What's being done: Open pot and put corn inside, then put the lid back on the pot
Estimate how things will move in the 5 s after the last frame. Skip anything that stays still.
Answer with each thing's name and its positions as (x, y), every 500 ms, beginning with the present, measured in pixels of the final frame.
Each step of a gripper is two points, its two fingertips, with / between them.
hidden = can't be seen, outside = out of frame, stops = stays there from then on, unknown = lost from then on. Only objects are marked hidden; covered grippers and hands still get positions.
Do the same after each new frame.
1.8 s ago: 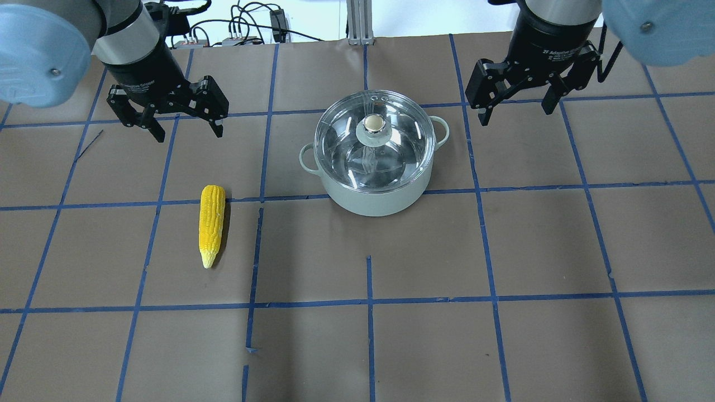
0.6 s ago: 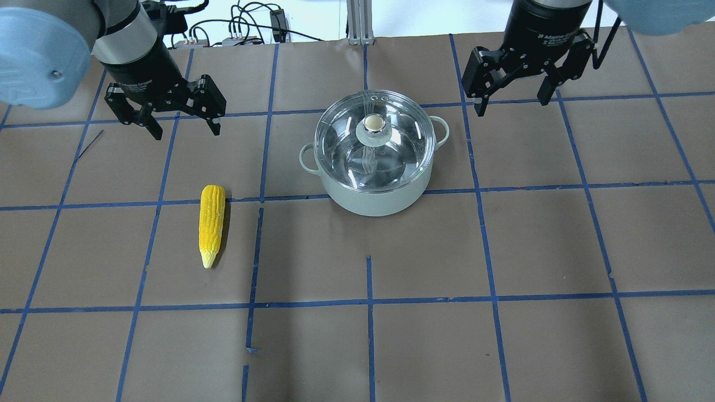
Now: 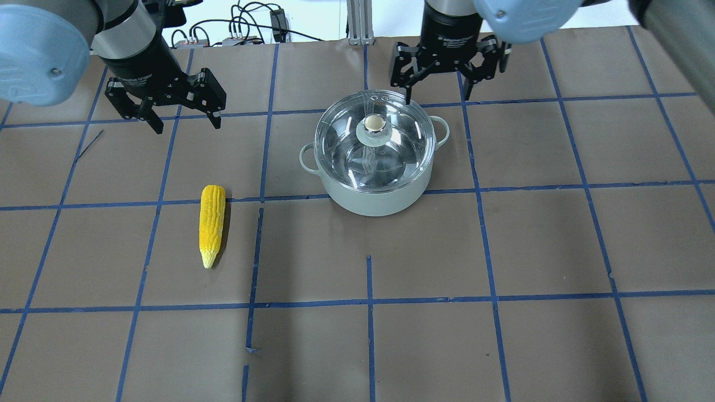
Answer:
glass pot lid: (374, 140) (374, 140) (374, 140) (374, 140) (374, 140) (374, 136) (411, 120) (496, 94) (581, 68) (596, 82) (597, 88)
robot's left gripper: (164, 130)/(217, 125) (163, 131)/(216, 127) (148, 136)/(200, 135) (127, 147)/(176, 146) (155, 168)/(198, 163) (169, 192)/(211, 186) (178, 203)/(219, 196) (185, 206)/(224, 199) stops
robot's right gripper: (411, 102)/(465, 98) (366, 109)/(414, 111) (347, 122)/(391, 125) (350, 127)/(393, 129) (356, 131)/(396, 133) (364, 131)/(387, 133) (370, 111)/(395, 112) (446, 77)/(475, 76) (576, 52)/(609, 48) (595, 70)/(628, 66) (594, 74)/(627, 70)

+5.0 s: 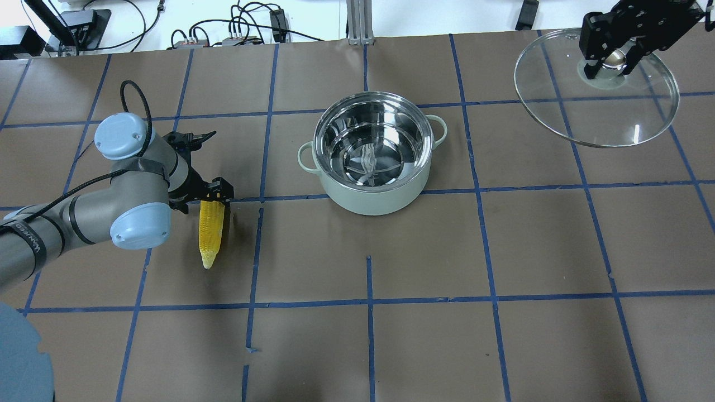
glass pot lid: (597, 88) (596, 89) (595, 89) (595, 89) (595, 89) (595, 89) (595, 90) (594, 91) (594, 92) (582, 92) (552, 90)
yellow corn cob: (211, 226) (211, 226) (209, 225) (204, 196) (233, 166) (326, 147) (366, 142) (376, 140) (371, 136) (367, 137) (365, 143)
robot's left gripper: (188, 210)/(226, 203) (188, 207)/(225, 201) (197, 206)/(219, 202) (193, 180)/(204, 178) (237, 140)/(249, 137) (326, 123)/(338, 120) (365, 123)/(376, 120) (362, 117)/(373, 116) (352, 109)/(363, 107) (346, 113)/(381, 103) (322, 104)/(363, 96)

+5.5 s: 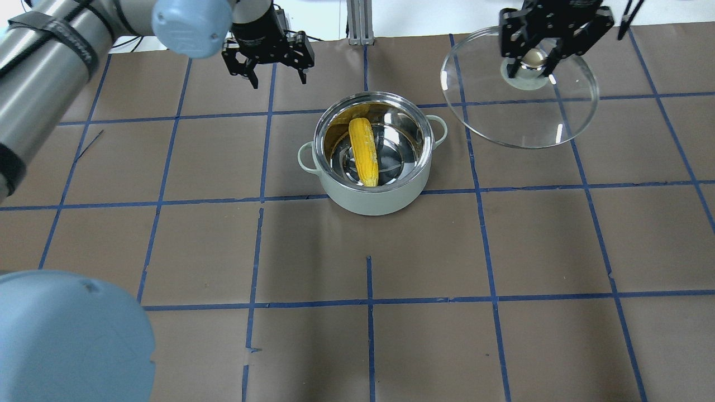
glass pot lid: (520, 87) (427, 108) (392, 122) (375, 131) (369, 139) stops
robot's left gripper: (258, 85)/(301, 81) (186, 106)/(233, 100) (150, 116)/(200, 109) (163, 134)/(213, 126) (173, 142)/(223, 135) (176, 143)/(226, 136) (178, 144)/(227, 138) (178, 144)/(227, 137) (177, 142)/(226, 136) stops
robot's right gripper: (512, 73)/(544, 73) (412, 98)/(440, 99) (377, 113)/(403, 114) (365, 121)/(390, 123) (360, 132)/(384, 133) (362, 133)/(386, 134) (365, 130)/(389, 131) (364, 131)/(388, 132) (364, 132)/(388, 133) (360, 128)/(394, 129) (387, 106)/(435, 105)

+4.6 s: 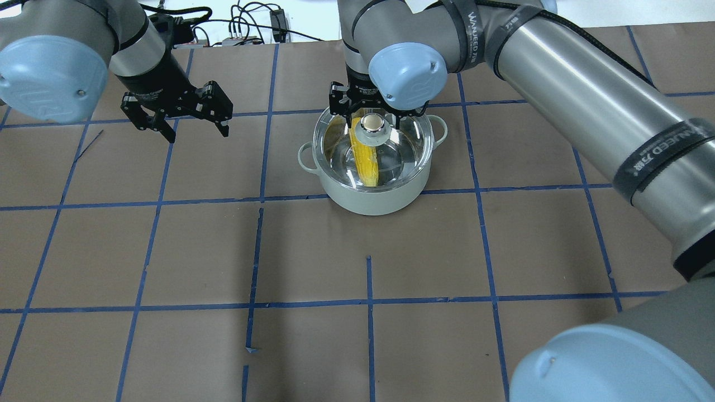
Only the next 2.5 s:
robot's right gripper: (358, 126)/(396, 127) (402, 102)/(453, 100) (482, 120)/(543, 115) (487, 116)/(548, 110) (482, 117)/(543, 111) (483, 120)/(543, 113)

